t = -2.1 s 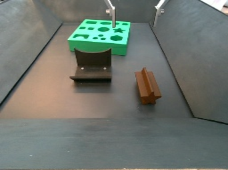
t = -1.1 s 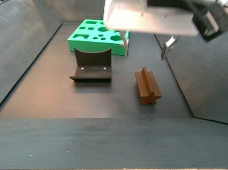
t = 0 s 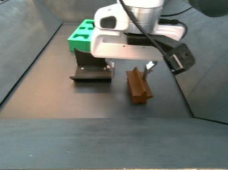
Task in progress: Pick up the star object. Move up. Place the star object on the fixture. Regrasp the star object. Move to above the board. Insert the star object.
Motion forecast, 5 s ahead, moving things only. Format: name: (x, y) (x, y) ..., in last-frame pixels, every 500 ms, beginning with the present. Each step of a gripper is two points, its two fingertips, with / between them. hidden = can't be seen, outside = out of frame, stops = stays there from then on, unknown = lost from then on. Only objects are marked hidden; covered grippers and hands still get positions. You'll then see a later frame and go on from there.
brown star-shaped peg: (139, 86) (148, 86) (145, 85) (145, 84) (146, 81) (150, 67) (155, 49) (161, 27) (138, 20) (121, 17) (110, 16)
gripper: (116, 77)/(143, 78) (128, 86)/(153, 86) (134, 85)/(146, 85) (134, 86)/(146, 85) (135, 80)/(147, 80) (137, 68)/(150, 68) (139, 51)/(154, 52) (143, 32)/(159, 32) (126, 24)/(140, 24) (114, 21)/(126, 21) (104, 20)/(116, 20)

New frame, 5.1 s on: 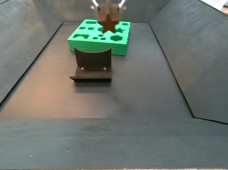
brown star-shaped peg: (108, 16) (95, 17) (91, 19) (92, 38) (91, 56) (91, 60) stops
gripper: (101, 19)/(114, 19) (87, 17)/(101, 17) (84, 15)/(98, 16) (86, 33)/(99, 33) (87, 54)/(98, 54) (86, 56)/(97, 56) (77, 50)/(103, 50) (73, 30)/(102, 30) (73, 11)/(103, 10) (75, 6)/(104, 4) (75, 7)/(104, 4)

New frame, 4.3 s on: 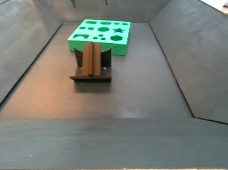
brown star-shaped peg: (92, 60) (92, 60) (92, 60) (92, 60) (92, 60) (92, 60) (92, 60) (92, 60) (92, 59) (93, 59) (93, 46)
gripper: (75, 5)/(105, 3) (75, 6)/(104, 4) (75, 8)/(105, 5) (75, 7)/(106, 5) (75, 5)/(107, 4) (74, 6)/(107, 3) (79, 28)/(108, 26) (81, 47)/(108, 46) (81, 54)/(107, 53) (86, 54)/(102, 53) (88, 42)/(100, 42)

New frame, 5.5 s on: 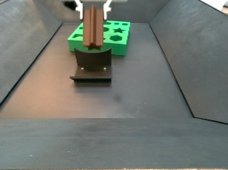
brown star-shaped peg: (93, 27) (97, 7) hidden hidden hidden hidden (125, 0) (118, 2) (118, 10) (117, 13) (118, 17)
gripper: (88, 21)/(101, 21) outside outside outside outside outside outside outside (113, 2)/(121, 3) (113, 5)/(121, 7) (113, 11)/(121, 12)

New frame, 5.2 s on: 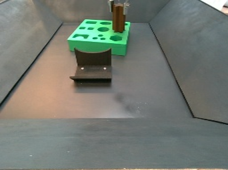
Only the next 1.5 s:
brown star-shaped peg: (119, 18) (119, 21) (118, 25) (118, 27)
gripper: (114, 12)/(122, 13) (114, 12)/(122, 14) (114, 16)/(121, 18) (114, 23)/(120, 26)

